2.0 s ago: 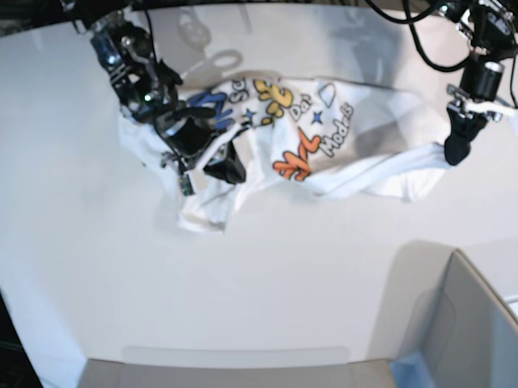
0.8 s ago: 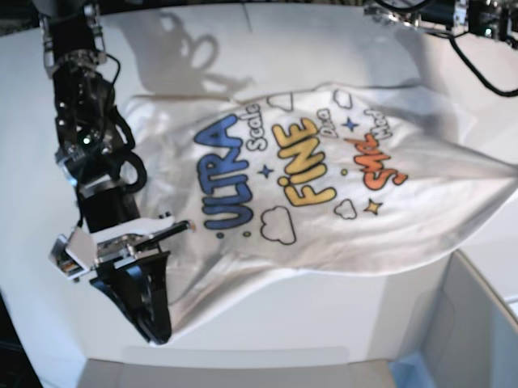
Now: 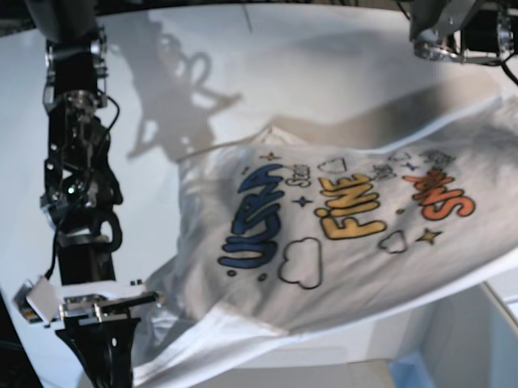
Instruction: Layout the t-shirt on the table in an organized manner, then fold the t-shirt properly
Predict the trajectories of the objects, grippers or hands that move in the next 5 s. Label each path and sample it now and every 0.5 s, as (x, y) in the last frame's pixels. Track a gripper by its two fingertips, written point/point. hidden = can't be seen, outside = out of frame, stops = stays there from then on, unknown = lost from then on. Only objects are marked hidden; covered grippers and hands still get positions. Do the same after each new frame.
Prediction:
white printed t-shirt: (322, 234) (322, 226) (291, 226) (291, 225) (291, 225) (291, 225) (291, 225) (291, 225) (291, 223) (289, 216) (288, 209)
robot's left gripper: outside (496, 306)/(496, 307) (422, 298)/(417, 304) (431, 306)/(425, 314) (424, 267)/(416, 272) (409, 201)/(399, 204) (406, 183)/(396, 186) stops
robot's right gripper: outside (117, 334)/(116, 333) (104, 310)/(94, 304) (112, 329)/(93, 318) (172, 291)/(150, 284) (222, 193)/(198, 193) (183, 174)/(164, 166) (176, 161)/(166, 145) (193, 182)/(179, 168) (207, 164)/(205, 163) (209, 140)/(207, 139)

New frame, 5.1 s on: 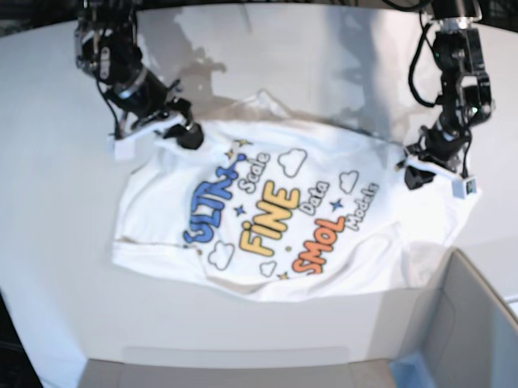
white printed t-shirt: (287, 208) (297, 227) (295, 234) stops
robot's left gripper: (404, 184)/(395, 186) (400, 184)/(391, 186) (394, 182)/(385, 185) (394, 182)/(385, 185) (394, 182)/(384, 185) (394, 182)/(385, 185) (417, 213)/(408, 217) (451, 186)/(444, 195) (475, 178)/(470, 189) (465, 188)/(460, 198) (469, 189)/(462, 199)
robot's right gripper: (196, 146)/(194, 145) (199, 244)/(197, 244) (207, 268)/(191, 262) (219, 208)/(198, 201) (206, 223)/(187, 213) (216, 228)/(200, 217) (206, 223)/(205, 222) (204, 220)/(203, 220) (202, 225)/(201, 224) (204, 219)/(203, 218) (206, 222)/(205, 221)

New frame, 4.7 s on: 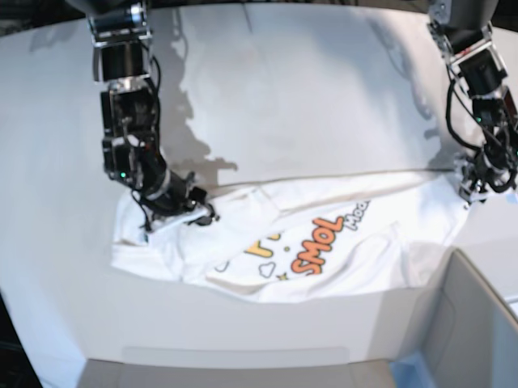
white printed t-shirt: (295, 234) (294, 233) (293, 232) (293, 228) (292, 217) (285, 200) (281, 180) (289, 171) (286, 172) (283, 175) (282, 176)
robot's left gripper: (463, 192)/(457, 202) (461, 188)/(454, 198) (449, 199)/(444, 204) (468, 197)/(468, 197) (461, 156)/(461, 157) (475, 140)/(474, 141) (480, 130)/(480, 130) (493, 110)/(493, 111) (494, 145)/(493, 145) (479, 167)/(479, 167) (468, 183)/(468, 184)
robot's right gripper: (205, 220)/(204, 219) (207, 224)/(206, 224) (211, 228)/(210, 228) (201, 210)/(200, 210) (125, 227)/(124, 226) (63, 195)/(61, 195) (115, 156)/(113, 156) (135, 136)/(133, 136) (131, 161)/(129, 161) (146, 172)/(145, 172) (150, 179)/(149, 179)

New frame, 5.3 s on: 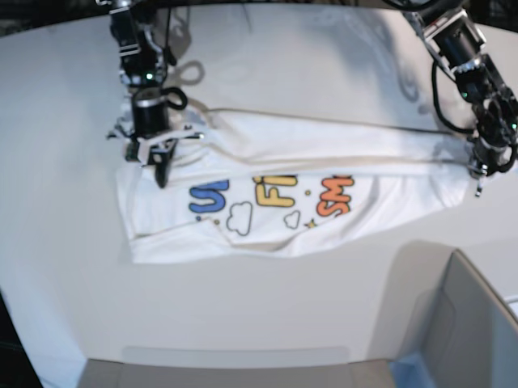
robot's left gripper: (472, 185)/(472, 186) (465, 177)/(462, 186) (462, 205)/(457, 212) (367, 198)/(357, 198) (380, 191)/(369, 190) (359, 198)/(348, 195) (362, 197)/(352, 194) (373, 205)/(363, 200) (377, 199)/(368, 193) (379, 201)/(372, 197) (378, 199)/(373, 197)
robot's right gripper: (154, 187)/(153, 186) (162, 191)/(147, 189) (171, 197)/(155, 195) (271, 147)/(256, 151) (280, 149)/(264, 153) (309, 155)/(294, 161) (308, 149)/(293, 154) (322, 158)/(307, 163) (319, 154)/(304, 159) (322, 153)/(307, 159) (315, 160)/(301, 166)

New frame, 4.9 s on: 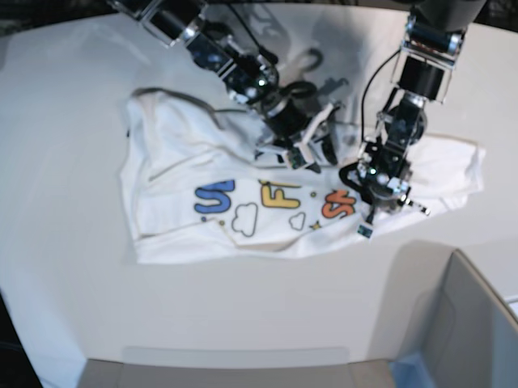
white printed t-shirt: (286, 178) (282, 179) (285, 182) (287, 185) (287, 188) (287, 188) (287, 188) (289, 190) (291, 192) stops
robot's left gripper: (378, 200)/(372, 196) (379, 210)/(375, 209) (384, 245)/(380, 244) (391, 288)/(386, 286) (392, 283)/(378, 273) (389, 235)/(378, 220) (379, 226)/(369, 211) (378, 227)/(373, 219) (394, 252)/(392, 250) (442, 305)/(429, 297) (429, 298)/(413, 290)
robot's right gripper: (326, 167)/(312, 173) (297, 166)/(282, 169) (295, 155)/(281, 158) (288, 141)/(274, 144) (288, 140)/(274, 144) (288, 141)/(274, 144) (288, 140)/(274, 144) (288, 140)/(274, 144) (289, 133)/(275, 137) (293, 129)/(279, 132) (283, 148)/(268, 151)

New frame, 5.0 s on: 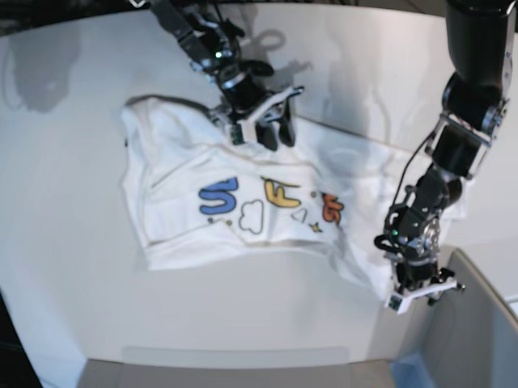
robot's left gripper: (429, 298)/(413, 290) (425, 278)/(405, 272) (449, 226)/(429, 223) (436, 202)/(415, 199) (431, 203)/(410, 200) (431, 201)/(411, 198) (478, 185)/(461, 196) (466, 176)/(452, 188) (455, 165)/(442, 177) (449, 183)/(438, 194) (444, 175)/(443, 176)
robot's right gripper: (283, 148)/(268, 151) (227, 191)/(211, 191) (176, 160)/(161, 158) (131, 123)/(121, 117) (149, 104)/(139, 98) (163, 122)/(151, 118) (163, 122)/(151, 118) (163, 122)/(151, 118) (163, 126)/(151, 122) (160, 128)/(153, 125) (130, 128)/(130, 127)

